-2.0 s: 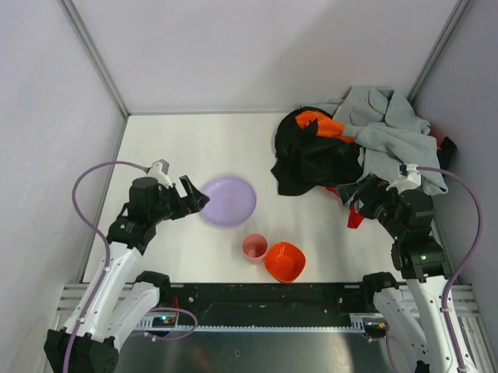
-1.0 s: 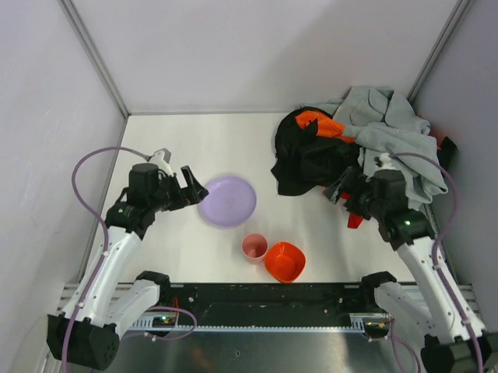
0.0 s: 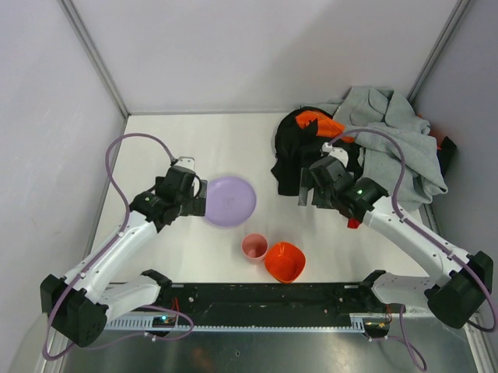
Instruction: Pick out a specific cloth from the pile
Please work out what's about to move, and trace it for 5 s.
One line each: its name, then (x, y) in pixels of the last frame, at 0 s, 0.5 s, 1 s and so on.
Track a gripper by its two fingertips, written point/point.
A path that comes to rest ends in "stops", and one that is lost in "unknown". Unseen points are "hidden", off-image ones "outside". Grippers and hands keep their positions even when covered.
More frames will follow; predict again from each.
black cloth with orange lining: (316, 152) (316, 152) (316, 152) (316, 152) (316, 152) (314, 151) (314, 150) (336, 141) (333, 147) (331, 152) (330, 155)
gray cloth: (390, 143) (390, 143) (390, 143) (390, 143) (388, 143) (385, 143) (384, 142) (392, 128) (392, 132) (392, 136) (393, 138)
robot's right gripper: (302, 197)/(331, 199) (352, 180)/(381, 191) (356, 183)/(383, 195) (344, 180)/(370, 191) (334, 177)/(357, 188) (332, 176)/(349, 183) (343, 175)/(343, 175) (372, 113)/(372, 113) (382, 113)/(382, 114) (367, 153)/(367, 153) (361, 135)/(383, 148)

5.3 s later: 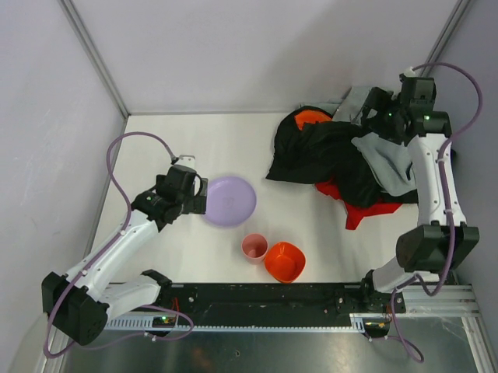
black cloth with orange lining: (328, 156) (328, 156) (328, 156) (329, 156) (330, 154) (341, 143) (357, 134) (358, 140) (354, 143) stops
gray cloth: (393, 139) (393, 139) (393, 139) (393, 139) (393, 139) (397, 140) (403, 142) stops
robot's left gripper: (171, 202)/(200, 204) (172, 202)/(200, 204) (185, 180)/(214, 182) (193, 170)/(220, 176) (193, 170)/(219, 177) (195, 174)/(220, 180) (199, 180)/(224, 185) stops
robot's right gripper: (355, 122)/(380, 133) (311, 161)/(336, 169) (282, 179)/(306, 186) (278, 178)/(299, 188) (297, 170)/(297, 170) (317, 116)/(317, 116) (416, 100)/(416, 100) (404, 146)/(404, 146) (391, 151)/(396, 154) (378, 134)/(404, 148) (325, 158)/(353, 164)

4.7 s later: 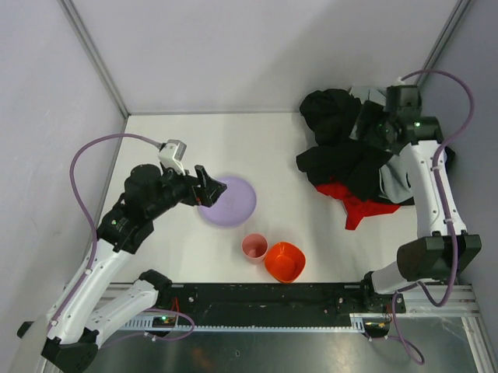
black cloth with orange lining: (352, 145) (352, 145) (352, 145) (352, 143) (362, 136) (367, 140) stops
robot's left gripper: (202, 181)/(225, 185) (203, 184)/(226, 189) (206, 186)/(229, 190) (207, 188)/(230, 191) (208, 188)/(230, 192) (218, 194)/(240, 194) (240, 188)/(262, 185) (279, 192)/(300, 187) (301, 194)/(320, 184) (321, 191)/(334, 180) (334, 192)/(339, 188)
robot's right gripper: (355, 136)/(383, 146) (308, 172)/(335, 177) (301, 172)/(322, 176) (323, 160)/(323, 160) (395, 135)/(395, 135) (408, 168)/(408, 168) (400, 176)/(400, 176) stops

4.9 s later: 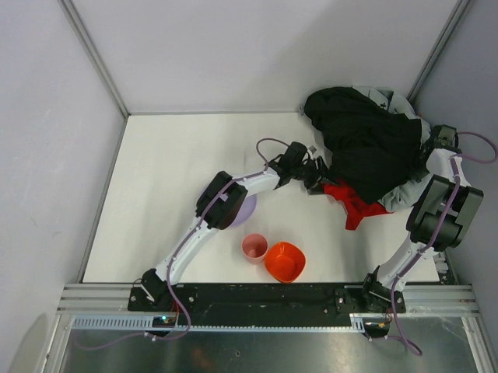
red cloth: (360, 197) (360, 197) (360, 196) (354, 188) (353, 141) (338, 143) (298, 148) (236, 154) (203, 155) (199, 157) (193, 147)
black cloth with orange lining: (367, 141) (367, 141) (367, 141) (368, 140) (362, 157) (359, 156) (357, 154) (354, 154) stops
robot's left gripper: (332, 192)/(340, 185) (337, 190)/(338, 190) (339, 182)/(340, 182) (345, 168)/(345, 168) (353, 123)/(353, 123) (344, 114)/(344, 114) (287, 129)/(287, 129) (232, 144)/(233, 144) (194, 139)/(195, 139) (188, 137)/(189, 137) (185, 126)/(186, 126)
robot's right gripper: (400, 175)/(400, 175) (400, 175)/(400, 175) (399, 175)/(399, 175) (399, 174)/(399, 174) (395, 178)/(395, 178) (394, 181)/(394, 181) (393, 183)/(393, 183) (391, 181)/(391, 182) (392, 155)/(410, 175) (379, 143)/(397, 160) (321, 154)/(343, 161)

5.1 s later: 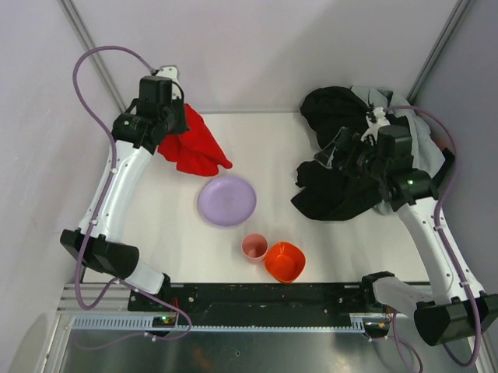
red cloth: (192, 145) (160, 147) (169, 168) (176, 179) (179, 186) stops
robot's left gripper: (182, 123)/(182, 123) (145, 122)/(145, 122) (158, 148)/(158, 148) (170, 171)/(170, 171) (179, 191)/(180, 191) (177, 191)/(182, 188) (172, 193)/(193, 180) (171, 197)/(194, 185) (162, 202)/(187, 194) (168, 196)/(196, 194) (162, 189)/(192, 189)
robot's right gripper: (316, 156)/(338, 162) (305, 165)/(326, 170) (305, 168)/(328, 173) (306, 171)/(328, 177) (306, 175)/(329, 180) (306, 175)/(328, 181) (303, 177)/(326, 183) (301, 179)/(323, 185) (298, 182)/(321, 188) (300, 184)/(324, 189) (319, 187)/(345, 192)

